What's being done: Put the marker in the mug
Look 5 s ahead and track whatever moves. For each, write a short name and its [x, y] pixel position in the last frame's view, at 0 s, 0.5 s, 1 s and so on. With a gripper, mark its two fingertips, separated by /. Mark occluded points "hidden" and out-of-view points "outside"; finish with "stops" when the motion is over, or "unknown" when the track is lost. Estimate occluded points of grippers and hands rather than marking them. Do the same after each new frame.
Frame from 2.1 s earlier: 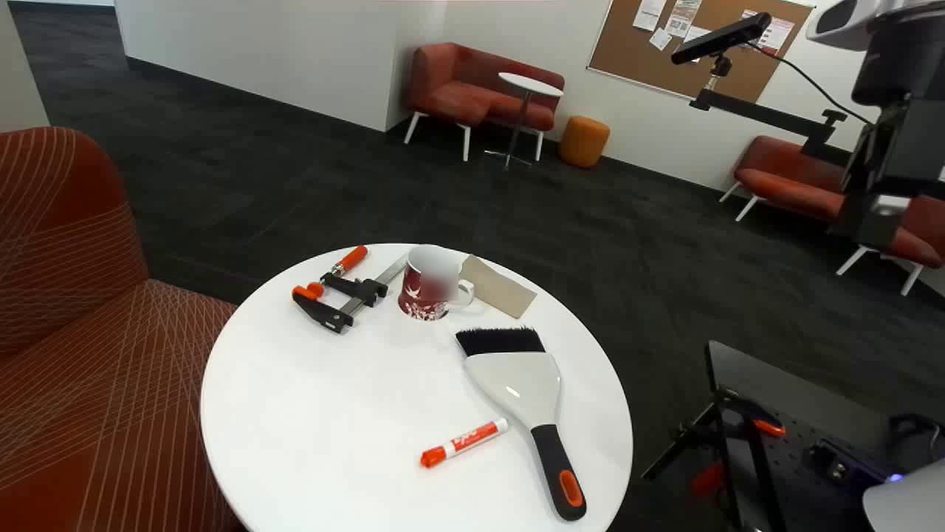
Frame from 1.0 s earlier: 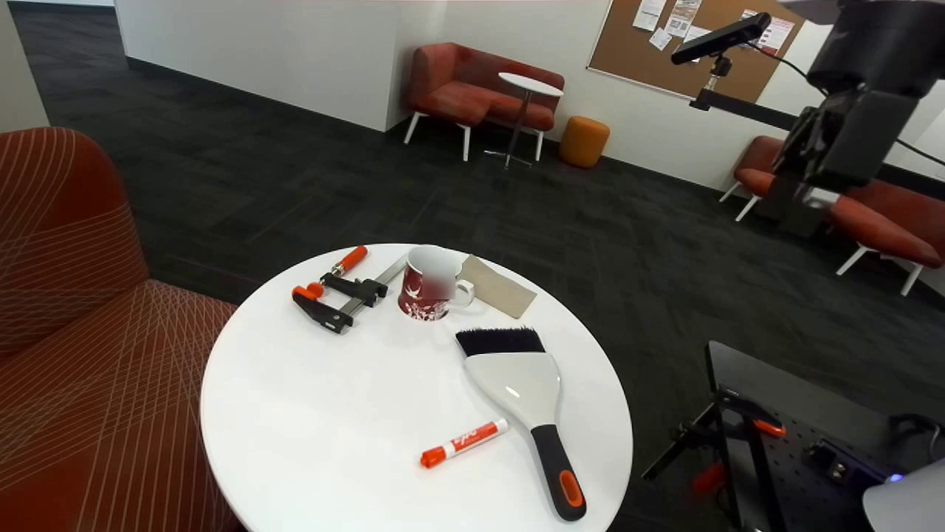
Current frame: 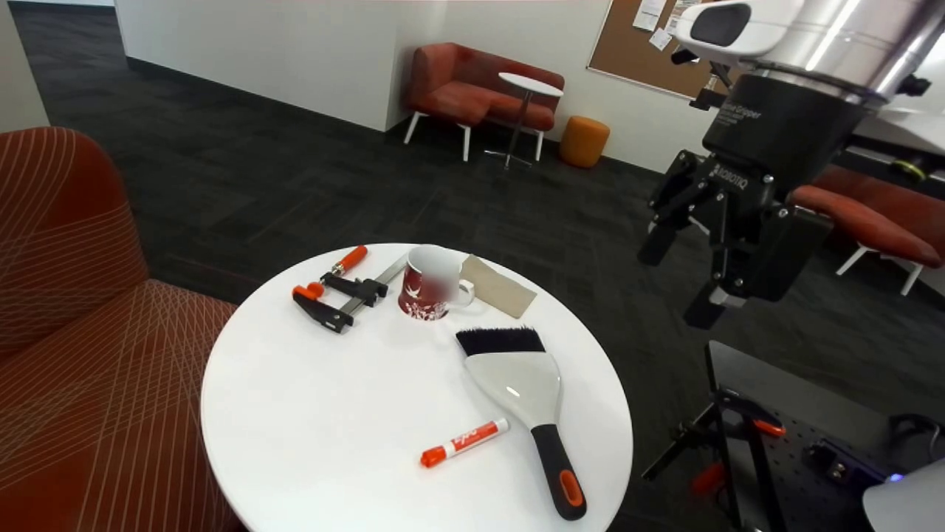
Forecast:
orange and white marker: [464, 443] [464, 443] [464, 443] [464, 443] [464, 443] [464, 443] [464, 443] [462, 440] [447, 425] [412, 375] [412, 248]
gripper: [644, 263]/[689, 320] [618, 257]/[660, 318] [551, 300]/[596, 370] [479, 334]/[522, 397] [439, 358]/[476, 418] [431, 385]/[466, 444] [432, 401]/[467, 459] [430, 417]/[456, 461] [433, 433]/[440, 446] [387, 377]/[390, 392] [376, 232]/[373, 244]

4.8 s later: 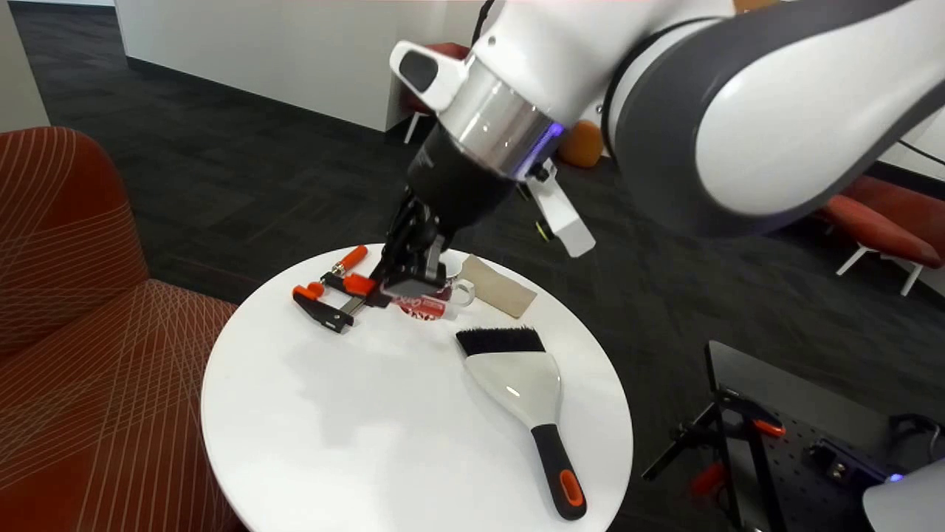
orange and white marker: [400, 297] [432, 182] [511, 177] [506, 171] [501, 165] [489, 143] [475, 143] [469, 161] hidden hidden hidden
gripper: [374, 291]/[374, 304] [402, 162]/[397, 170] [481, 162]/[477, 169] [493, 167]/[489, 174] [480, 151]/[473, 158] [476, 116]/[466, 120] [469, 121]/[457, 122] [472, 145]/[460, 145] [475, 158]/[463, 158] [469, 165]/[457, 164] [448, 185]/[437, 185]

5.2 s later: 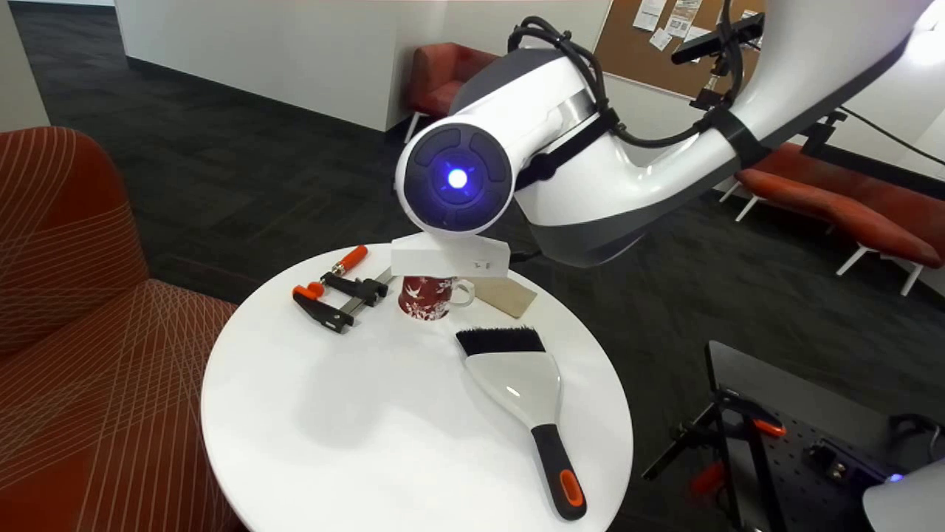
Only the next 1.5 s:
gripper: [444, 192]/[432, 192] [439, 209]/[428, 209] [436, 229]/[425, 229] [441, 240]/[417, 242]

